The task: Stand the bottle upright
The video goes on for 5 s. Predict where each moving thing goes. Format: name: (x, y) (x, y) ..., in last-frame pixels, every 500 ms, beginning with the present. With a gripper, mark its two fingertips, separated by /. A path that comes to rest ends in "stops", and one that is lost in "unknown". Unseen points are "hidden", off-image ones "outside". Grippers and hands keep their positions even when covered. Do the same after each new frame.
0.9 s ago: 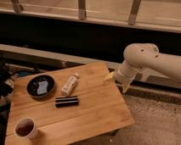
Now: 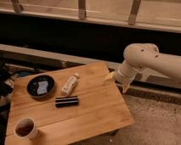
robot's right gripper: (106, 84)/(125, 92) (106, 84)/(125, 92) (106, 84)/(125, 92) (96, 81)/(122, 89) (94, 81)/(120, 90) (92, 82)/(118, 90) (89, 81)/(115, 89) (89, 81)/(115, 89) (88, 82)/(114, 89) stops

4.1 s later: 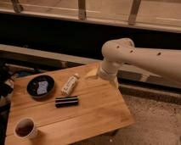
robot's right gripper: (89, 82)/(115, 89) (86, 81)/(112, 88) (86, 81)/(112, 87) (86, 81)/(112, 87) (84, 81)/(110, 87) (83, 81)/(109, 86) (83, 81)/(109, 86) (83, 79)/(109, 84) (75, 71)/(100, 76) (65, 64)/(87, 69) (65, 66)/(87, 72)

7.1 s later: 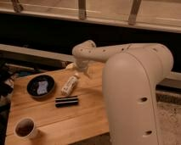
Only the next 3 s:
robot's right gripper: (69, 72)/(90, 78) (70, 73)/(91, 79) (70, 70)/(90, 75) (71, 71)/(90, 76) (71, 71)/(90, 77) (71, 73)/(90, 78) (71, 73)/(90, 79)

